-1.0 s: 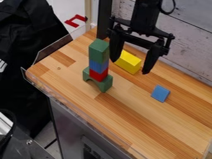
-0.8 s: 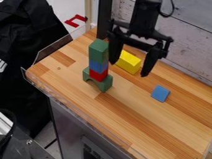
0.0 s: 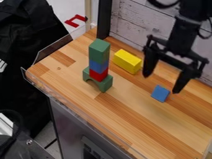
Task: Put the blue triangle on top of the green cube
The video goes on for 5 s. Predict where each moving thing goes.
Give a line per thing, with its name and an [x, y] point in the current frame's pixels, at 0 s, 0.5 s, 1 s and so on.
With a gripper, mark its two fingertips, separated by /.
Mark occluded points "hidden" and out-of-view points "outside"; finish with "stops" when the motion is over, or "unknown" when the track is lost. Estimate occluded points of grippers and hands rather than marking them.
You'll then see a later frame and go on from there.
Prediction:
blue triangular block: [161, 94] [161, 94] [161, 94] [161, 93] [161, 93] [161, 92] [161, 91] [160, 88] [155, 51] [131, 18] [113, 16]
black robot gripper: [146, 77]/[175, 93] [148, 89]/[175, 104] [146, 91]/[172, 106] [147, 91]/[173, 106] [149, 92]/[174, 106] [150, 93]/[173, 105] [150, 95]/[168, 103] [149, 93]/[165, 100] [142, 59]/[161, 64] [118, 28]/[140, 32] [100, 27]/[121, 30]

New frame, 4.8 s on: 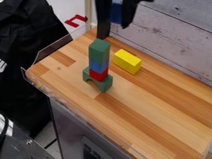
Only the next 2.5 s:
blue triangular block: [116, 14] [109, 21] [102, 28] [99, 32] [98, 36] [98, 39]
black robot gripper: [103, 25]/[124, 28] [96, 31]/[117, 34] [90, 37]/[110, 40] [87, 41]/[106, 44] [86, 44]/[105, 47] [86, 47]/[105, 51]

